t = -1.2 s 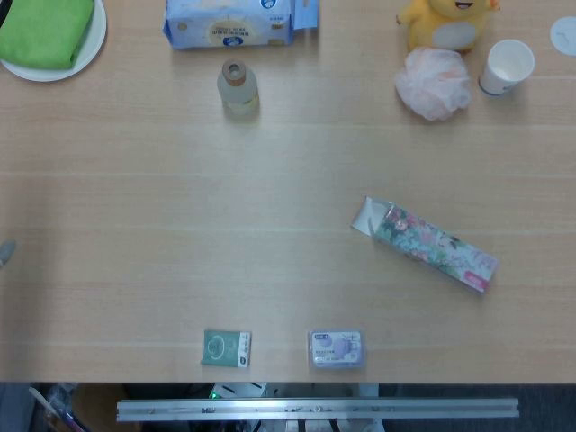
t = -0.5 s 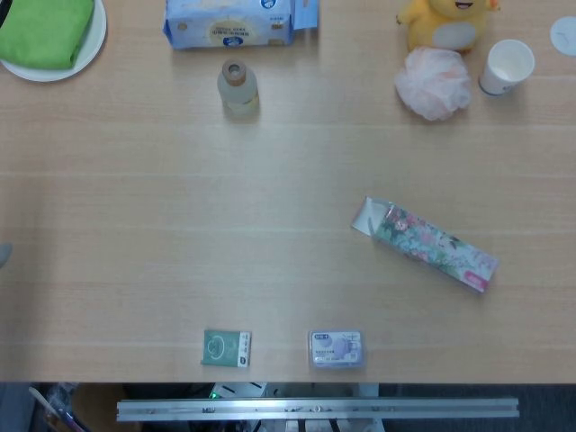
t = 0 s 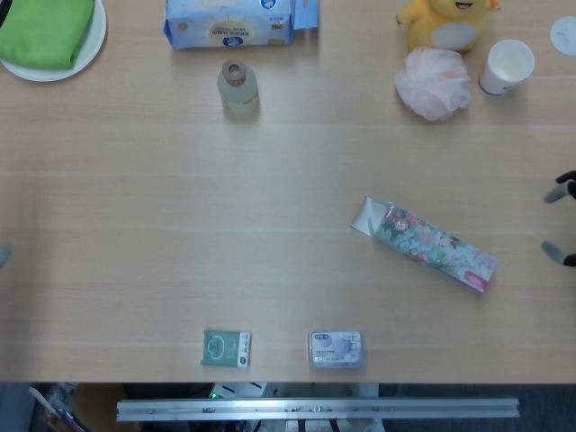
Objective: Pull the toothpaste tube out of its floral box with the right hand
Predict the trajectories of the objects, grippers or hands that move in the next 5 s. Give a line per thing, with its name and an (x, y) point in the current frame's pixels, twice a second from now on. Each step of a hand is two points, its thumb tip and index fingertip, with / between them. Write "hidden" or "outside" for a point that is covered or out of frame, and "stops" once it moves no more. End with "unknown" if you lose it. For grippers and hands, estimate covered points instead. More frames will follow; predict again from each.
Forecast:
floral toothpaste box: (430, 246) (430, 246) (430, 246) (430, 246) (430, 246) (430, 246) (428, 242) (428, 241) (450, 229) (492, 204) (506, 216)
right robot hand: (544, 245)/(546, 200) (474, 250)/(472, 194) (442, 269)/(430, 212) (436, 276)/(422, 212) (434, 283)/(422, 212) (438, 280)/(430, 210) (434, 271)/(426, 214) (433, 266)/(428, 217) (450, 255)/(449, 202) (497, 234)/(495, 178) (516, 242)/(506, 188)
left robot hand: (8, 247)/(0, 199) (5, 251)/(0, 203) (4, 253)/(0, 204) (2, 255)/(0, 206) (0, 258)/(0, 210) (0, 260)/(0, 212) (0, 260)/(0, 212) (0, 262)/(0, 213) (1, 259)/(0, 210) (6, 256)/(0, 208) (8, 255)/(0, 207)

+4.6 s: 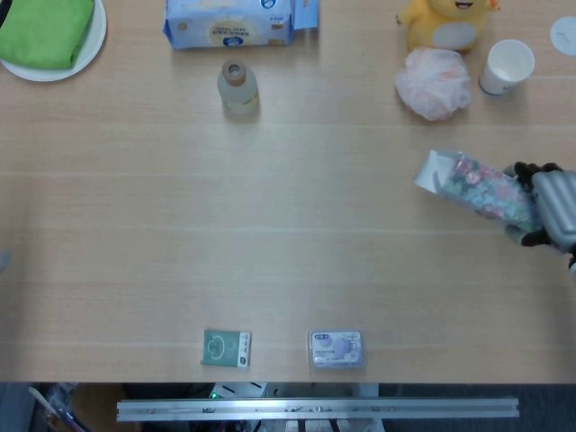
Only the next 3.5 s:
floral toothpaste box: (501, 199) (507, 220) (516, 238) (534, 241) (534, 232) (537, 221) (528, 227) (520, 232)
floral toothpaste tube: hidden hidden hidden (456, 227) (446, 220) (437, 213) (428, 210) (420, 207)
right robot hand: (508, 229)/(505, 173) (518, 245)/(506, 192) (532, 258)/(513, 210) (559, 260)/(540, 214) (562, 258)/(544, 206) (568, 253)/(549, 195) (559, 258)/(538, 193) (553, 263)/(528, 192)

